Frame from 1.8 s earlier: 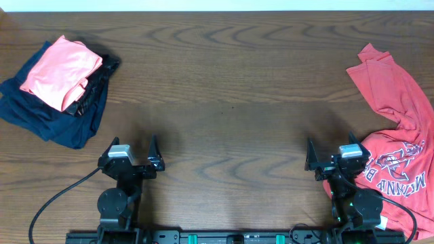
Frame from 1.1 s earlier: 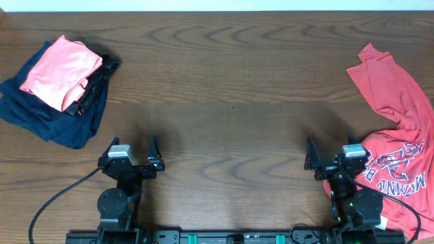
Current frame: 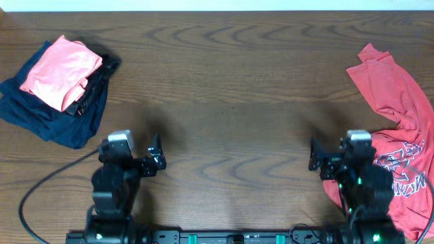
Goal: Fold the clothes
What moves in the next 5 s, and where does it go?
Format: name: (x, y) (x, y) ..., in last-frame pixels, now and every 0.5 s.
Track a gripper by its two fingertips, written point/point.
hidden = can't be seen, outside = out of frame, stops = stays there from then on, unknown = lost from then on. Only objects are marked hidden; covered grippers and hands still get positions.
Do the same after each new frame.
red printed soccer T-shirt: (397, 146) (397, 146) (358, 137) (320, 129) (301, 129) (300, 129) (282, 121) (252, 108) (222, 94) (218, 94) (218, 94)
robot's left gripper: (124, 138)/(158, 135) (125, 140)/(159, 135) (125, 137)/(159, 132) (125, 106)/(159, 101) (148, 101)/(178, 99) (178, 112)/(205, 112) (209, 118)/(212, 119) (178, 77)/(178, 77) (156, 104)/(183, 94) (199, 153)/(227, 144) (194, 155)/(216, 139)
robot's right gripper: (312, 138)/(349, 137) (311, 148)/(345, 155) (329, 161)/(329, 161) (231, 116)/(237, 114) (291, 121)/(304, 123) (310, 127)/(325, 131) (313, 129)/(327, 133) (323, 129)/(340, 133) (326, 123)/(346, 129) stops

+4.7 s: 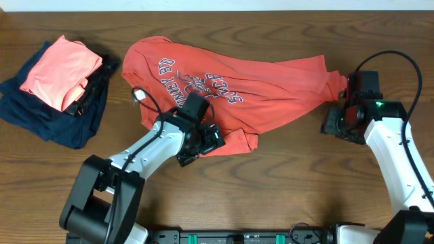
red printed soccer T-shirt: (218, 94) (218, 94) (214, 101) (203, 108) (203, 107) (206, 104) (210, 102) (211, 101) (211, 101) (216, 104) (220, 106)
robot's left gripper: (196, 158)/(222, 144) (198, 154)/(210, 145) (182, 168)/(182, 167) (139, 161)/(139, 160) stops
robot's right gripper: (325, 125)/(347, 132) (325, 126)/(347, 133) (328, 129)/(353, 137) (312, 103)/(332, 107) (297, 97)/(297, 97) (321, 27)/(328, 28) (315, 84)/(346, 92) (307, 114)/(335, 121) (319, 109)/(319, 109) (323, 134)/(323, 134) (328, 142)/(353, 153)

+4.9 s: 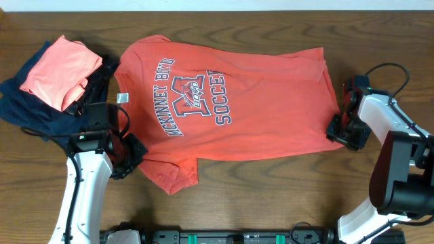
red printed soccer T-shirt: (220, 106) (221, 106) (221, 106) (253, 99) (256, 107) (264, 59) (267, 20) (267, 61) (273, 101) (273, 95) (272, 85)
robot's left gripper: (138, 160)/(138, 159) (138, 160)/(139, 160) (136, 153)/(137, 153) (115, 83)/(116, 83) (113, 58)/(114, 57) outside outside (148, 84)/(149, 84) (160, 165)/(160, 165) (172, 113)/(173, 113) (177, 86)/(178, 86)
robot's right gripper: (333, 142)/(348, 149) (328, 138)/(348, 147) (337, 142)/(337, 142) (405, 95)/(405, 95) (421, 80)/(421, 80) (413, 22)/(413, 22) outside (415, 99)/(415, 99) (401, 162)/(401, 162) (392, 133)/(392, 133) (391, 92)/(392, 93)

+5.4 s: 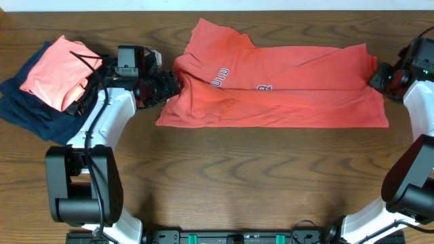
red printed soccer T-shirt: (271, 83) (271, 83) (272, 84) (270, 103) (265, 129) stops
robot's left gripper: (169, 90)/(183, 84) (150, 117)/(170, 107) (152, 126)/(172, 117) (160, 142)/(161, 142) (147, 159)/(155, 156) (139, 146)/(152, 140) (139, 146)/(152, 140) (139, 145)/(152, 139) (150, 104)/(170, 99) (178, 69)/(198, 70) (192, 62)/(211, 66)
robot's right gripper: (372, 78)/(386, 87) (373, 115)/(390, 125) (375, 128)/(380, 131) (379, 152)/(379, 152) (379, 180)/(381, 181) (372, 149)/(390, 165) (372, 152)/(381, 161) (380, 153)/(387, 160) (379, 139)/(394, 155) (358, 128)/(378, 142) (354, 127)/(375, 141)

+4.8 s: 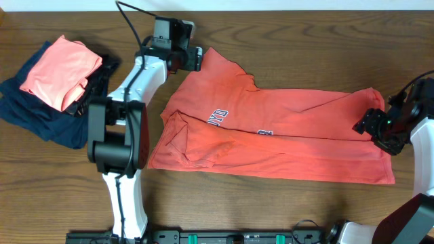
red printed soccer T-shirt: (264, 129) (266, 130) (267, 131) (269, 132) (269, 134) (269, 137) (267, 149) (267, 151) (267, 151) (268, 151) (269, 148)
robot's left gripper: (184, 54)/(203, 58) (206, 66)/(216, 69) (203, 73)/(204, 73) (197, 83)/(198, 83) (196, 87)/(197, 87) (189, 99)/(190, 99) (178, 127)/(179, 127) (169, 141)/(180, 140) (178, 122)/(189, 122) (181, 133)/(192, 133) (173, 126)/(184, 125)
robot's right gripper: (354, 127)/(374, 141) (355, 125)/(375, 139) (358, 111)/(377, 124) (366, 86)/(385, 98) (369, 92)/(371, 93) (383, 105)/(383, 105) (392, 146)/(392, 146) (382, 149)/(404, 164) (368, 150)/(394, 166) (364, 153)/(388, 167) (377, 147)/(378, 148)

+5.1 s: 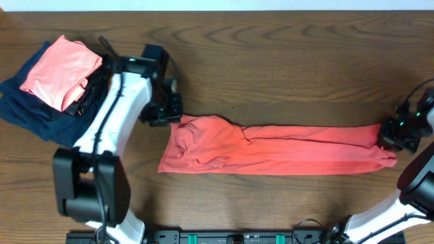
red printed soccer T-shirt: (270, 147) (258, 147) (246, 148) stops
robot's left gripper: (169, 124)/(179, 123) (163, 122)/(174, 120) (163, 122)/(174, 120) (163, 123)/(174, 121) (163, 123)/(174, 121) (163, 123)/(174, 121) (163, 123)/(174, 121) (162, 123)/(175, 121) (159, 123)/(181, 120) (169, 141)/(188, 138) (170, 140)/(171, 140)
robot's right gripper: (379, 145)/(380, 146) (345, 133)/(346, 133) (291, 140)/(298, 140) (269, 138)/(299, 138) (271, 142)/(299, 140) (267, 130)/(267, 131) (245, 152)/(263, 154) (243, 145)/(262, 146) (280, 139)/(305, 140) (291, 138)/(317, 141) (302, 137)/(328, 141)

